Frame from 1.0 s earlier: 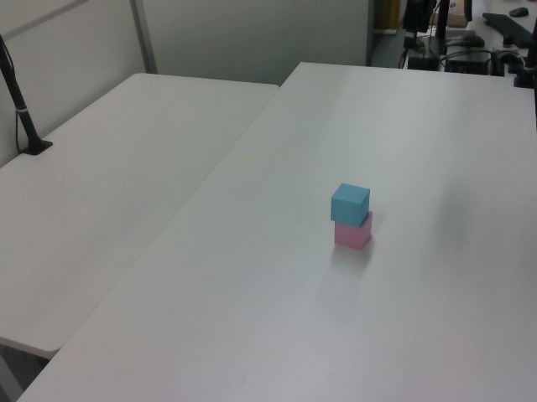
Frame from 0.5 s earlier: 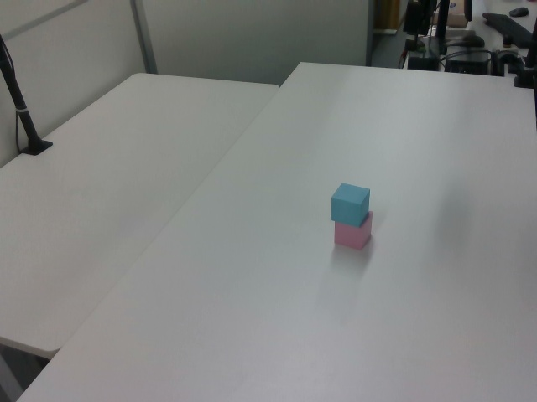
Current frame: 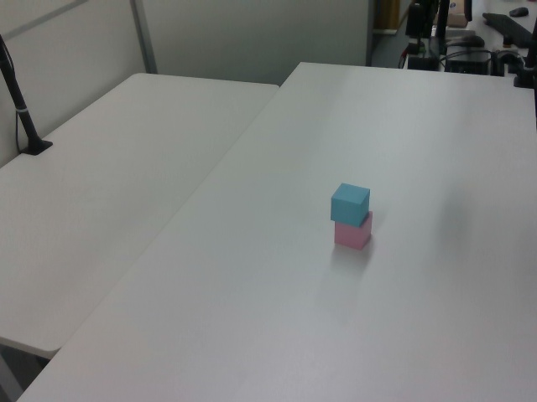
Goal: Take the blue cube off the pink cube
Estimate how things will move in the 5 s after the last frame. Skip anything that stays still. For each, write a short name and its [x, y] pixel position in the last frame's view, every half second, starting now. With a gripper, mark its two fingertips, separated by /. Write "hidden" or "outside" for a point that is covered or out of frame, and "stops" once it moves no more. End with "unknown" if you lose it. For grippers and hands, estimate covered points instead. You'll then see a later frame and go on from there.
blue cube: [350, 204] [350, 204] [350, 204] [350, 204] [349, 205] [347, 200] [363, 161] [382, 147] [382, 160] stops
gripper: [425, 39]/[413, 54] [404, 78]/[398, 97] [376, 142]/[366, 163] [363, 176]/[349, 197] [359, 191]/[346, 211] [354, 191]/[347, 204] [368, 150]/[366, 161] [388, 137]/[389, 146] [386, 151]/[386, 160] [387, 150]/[385, 161] [401, 100]/[395, 113]

